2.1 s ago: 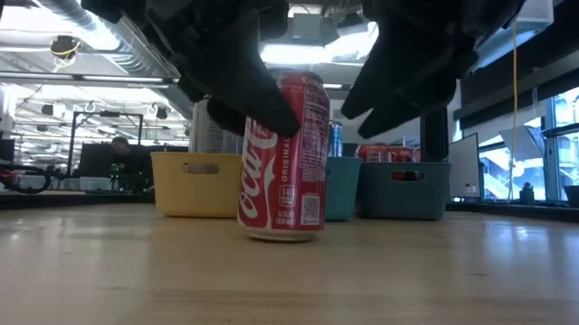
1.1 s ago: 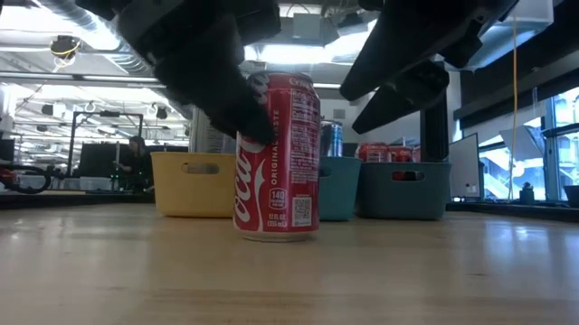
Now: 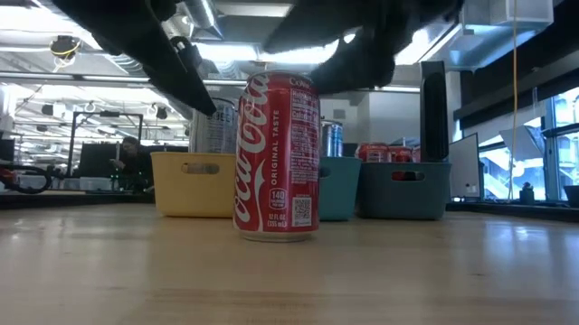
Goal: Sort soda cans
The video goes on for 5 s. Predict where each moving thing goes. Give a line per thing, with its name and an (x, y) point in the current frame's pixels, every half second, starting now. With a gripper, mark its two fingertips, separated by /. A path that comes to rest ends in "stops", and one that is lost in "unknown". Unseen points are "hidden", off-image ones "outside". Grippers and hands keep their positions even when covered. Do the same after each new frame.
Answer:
red Coca-Cola can: (277, 155) (278, 155) (295, 114) (370, 65) (417, 125) (419, 171) (424, 177) stops
robot's left gripper: (214, 113)/(185, 82) (214, 113)/(185, 83) (214, 113)/(185, 83) (212, 115)/(184, 84) (214, 113)/(186, 82) (213, 114)/(187, 81) (213, 114)/(187, 81) (213, 114)/(186, 82) (214, 113)/(185, 83) (217, 112)/(188, 83) (236, 92)/(209, 56)
robot's right gripper: (268, 52)/(296, 93) (241, 102)/(279, 127) (252, 101)/(278, 122) (347, 28)/(367, 45) (393, 97)/(421, 99) (394, 142)/(422, 144) (396, 149)/(430, 149) (415, 128)/(440, 128) outside/(493, 53) outside outside

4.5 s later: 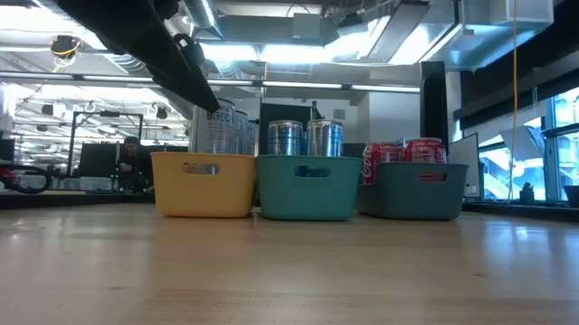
red Coca-Cola can: hidden hidden hidden hidden hidden hidden (538, 116) (414, 113) (407, 137) (400, 162) (397, 173)
robot's left gripper: (217, 112)/(188, 83) (236, 92)/(209, 56) (241, 89)/(217, 52) (247, 95)/(233, 62) (248, 95)/(233, 62) (247, 95)/(232, 63) (246, 97)/(229, 66) (246, 96)/(230, 65) stops
robot's right gripper: outside outside outside outside outside outside (575, 74)/(554, 95) (404, 96)/(414, 98) (398, 126)/(407, 125) (402, 158)/(408, 152) (398, 159)/(408, 150)

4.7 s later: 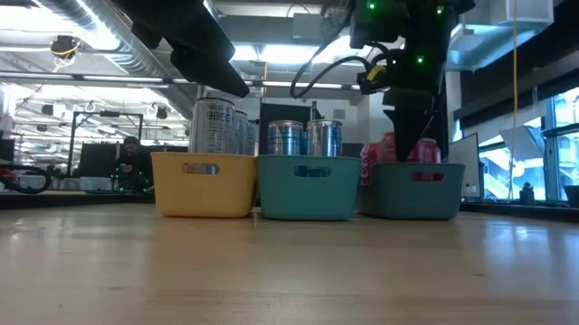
robot's left gripper: (247, 95)/(233, 62) (246, 96)/(233, 62) (244, 98)/(237, 60) (231, 93)/(221, 56) (238, 51)/(234, 41) (196, 14)/(196, 14) (180, 22)/(180, 21) (168, 42)/(167, 40) (155, 72)/(153, 70) (148, 91)/(147, 89) (145, 80)/(144, 79)
robot's right gripper: (400, 163)/(409, 154) (406, 127)/(414, 123) (449, 64)/(443, 72) (454, 69)/(454, 69) (448, 42)/(448, 43) (460, 37)/(460, 38) outside outside (490, 56)/(490, 56) (511, 44)/(511, 44) (514, 61)/(514, 61)

